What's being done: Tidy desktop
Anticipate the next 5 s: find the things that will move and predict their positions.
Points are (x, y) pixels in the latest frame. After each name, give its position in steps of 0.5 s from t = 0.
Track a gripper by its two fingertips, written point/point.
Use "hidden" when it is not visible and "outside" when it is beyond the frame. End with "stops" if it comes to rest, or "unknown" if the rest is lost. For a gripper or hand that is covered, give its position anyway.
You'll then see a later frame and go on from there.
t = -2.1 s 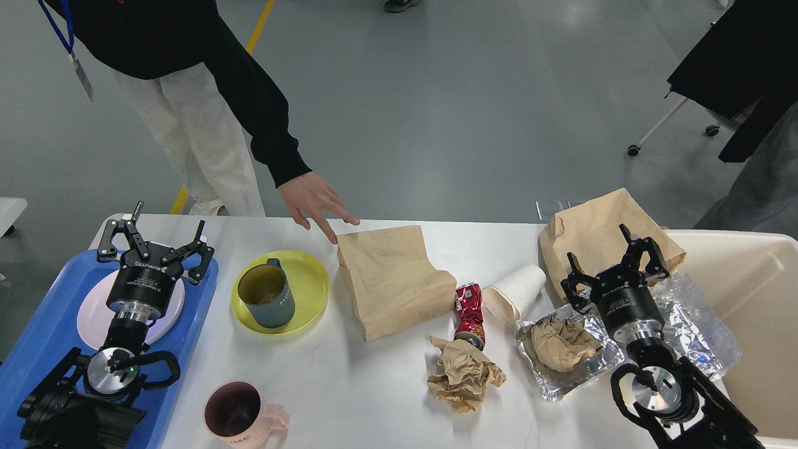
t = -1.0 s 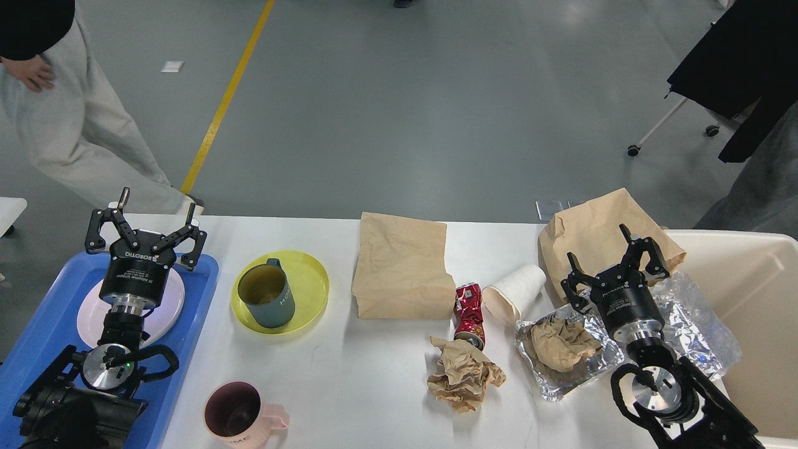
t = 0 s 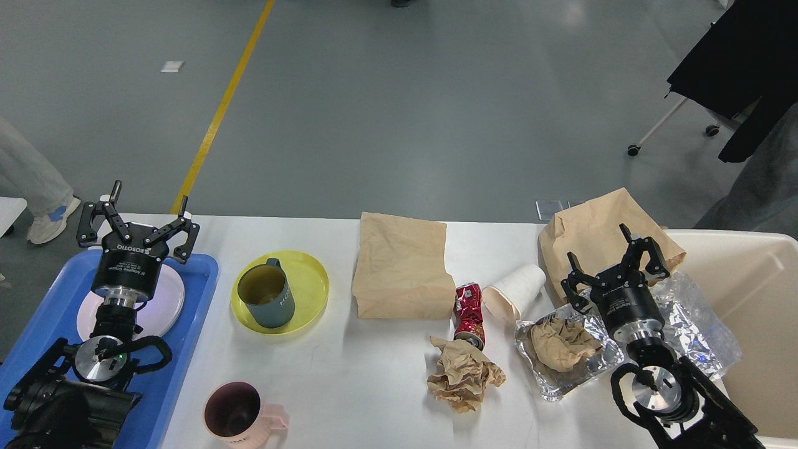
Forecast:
robot's left gripper: (129, 182)/(187, 196) (145, 205)/(199, 225) (102, 127)/(153, 167) (152, 149)/(169, 200) (238, 205)/(189, 222) (259, 266)/(197, 259) (247, 317)/(179, 316) (238, 391)/(174, 397) (228, 401)/(169, 408) (238, 415)/(182, 421) (223, 415)/(198, 418)

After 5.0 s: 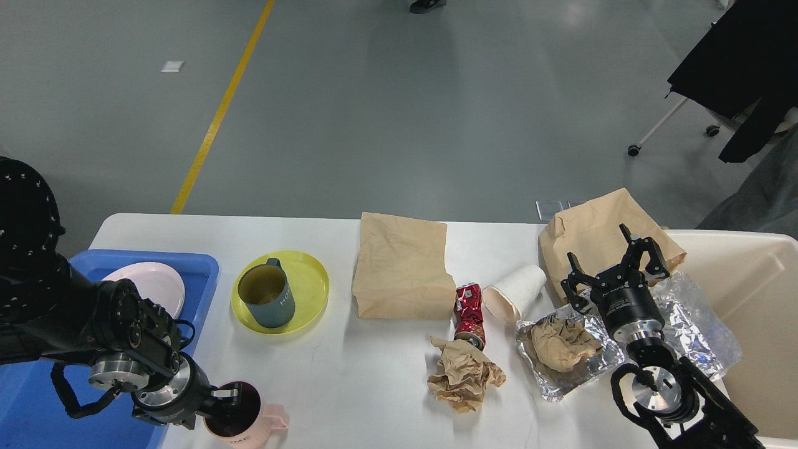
pink mug: (241, 417) (241, 417) (206, 402) (142, 372) (78, 343) (48, 348) (45, 369) (41, 389) stops
robot's left gripper: (223, 415)/(197, 419) (217, 418)/(217, 418) (203, 401)/(203, 401) (184, 332)/(184, 332) (69, 331)/(69, 331) outside outside (23, 385)/outside (32, 380)/outside (36, 359)/outside (136, 234)/(69, 247)

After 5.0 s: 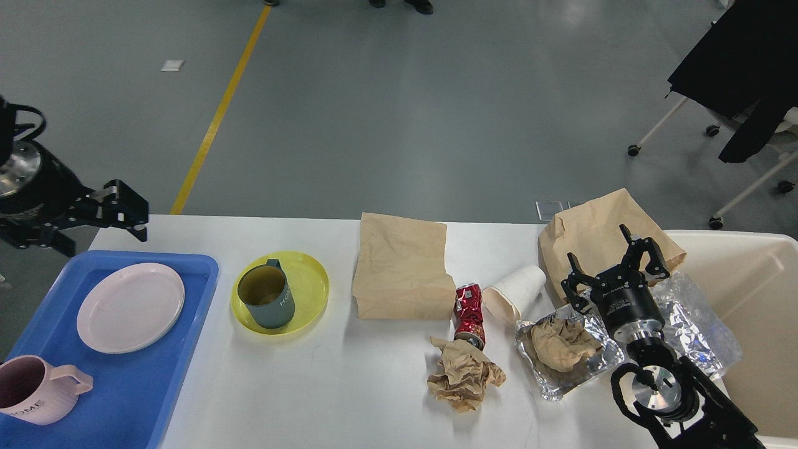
dark teal mug: (267, 294) (267, 294) (267, 294) (267, 294) (267, 294) (267, 294) (267, 294) (265, 292) (250, 285) (221, 277) (181, 288)
robot's left gripper: (133, 235)/(66, 249) (285, 244)/(213, 245) (281, 256)/(208, 260) (246, 254)/(188, 273) (247, 262)/(203, 284) (261, 285)/(219, 304) (256, 297)/(236, 306) (242, 300)/(242, 300) (242, 297)/(242, 297) (194, 279)/(194, 279) (163, 276)/(163, 276)

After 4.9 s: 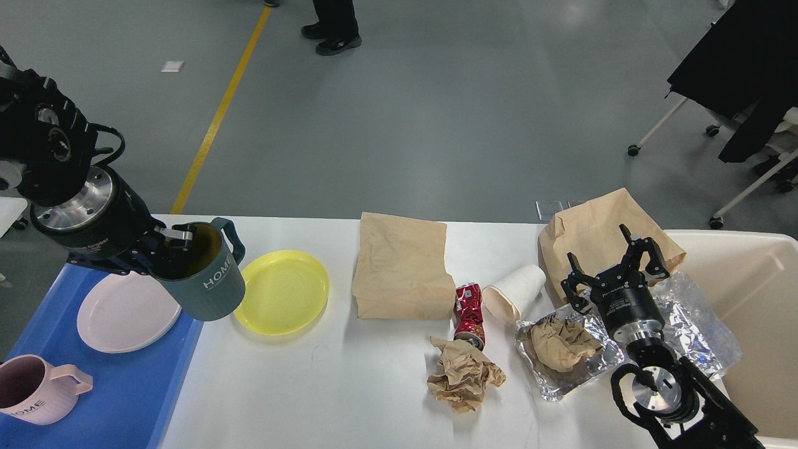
dark teal mug: (201, 271) (117, 343) (99, 385) (106, 397) (112, 405) stops
robot's left gripper: (175, 271)/(175, 271) (83, 336)/(83, 336) (73, 394)/(73, 394) (82, 402)/(74, 404) (108, 402)/(60, 416) (104, 387)/(48, 403) (111, 329)/(50, 343) (241, 247)/(179, 251) (282, 259)/(218, 268) (281, 270)/(231, 295) (286, 294)/(248, 325)

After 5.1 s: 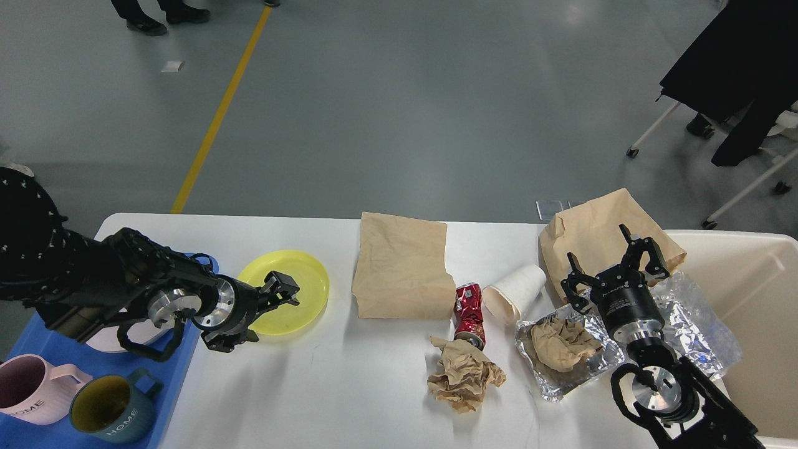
yellow plate: (281, 293) (281, 293) (281, 293) (282, 295) (288, 300) (290, 294) (264, 280) (207, 257) (134, 248) (105, 289) (101, 290)
robot's left gripper: (289, 297)/(252, 328) (277, 305)/(247, 340) (262, 303)/(239, 338) (255, 315)/(244, 332) (255, 338)/(255, 338) (257, 334)/(257, 334) (235, 312)/(235, 312) (197, 279)/(197, 279) (85, 286)/(85, 286) (50, 328)/(50, 328) (49, 327)/(49, 327)

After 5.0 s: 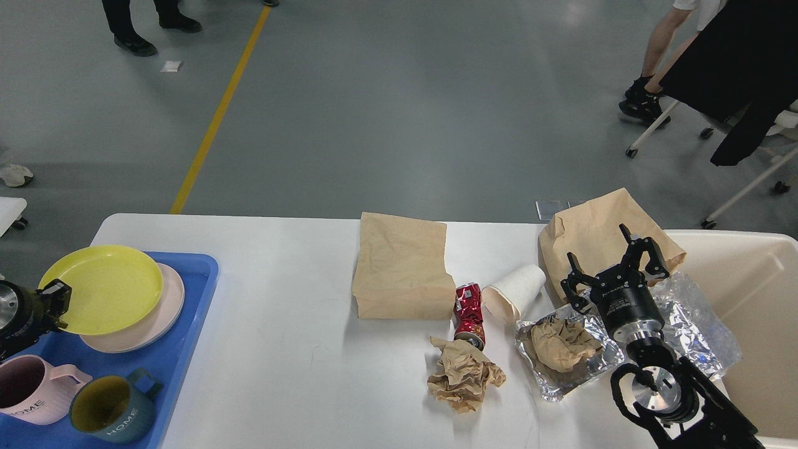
yellow plate: (101, 289) (117, 298) (130, 306) stops
robot's left gripper: (51, 326)/(51, 326) (77, 325)/(74, 329) (89, 311)/(55, 347) (105, 239)/(81, 285) (142, 154)/(177, 197) (133, 167)/(186, 195) (125, 175)/(184, 195) (135, 174)/(191, 194) (143, 205)/(198, 222) stops

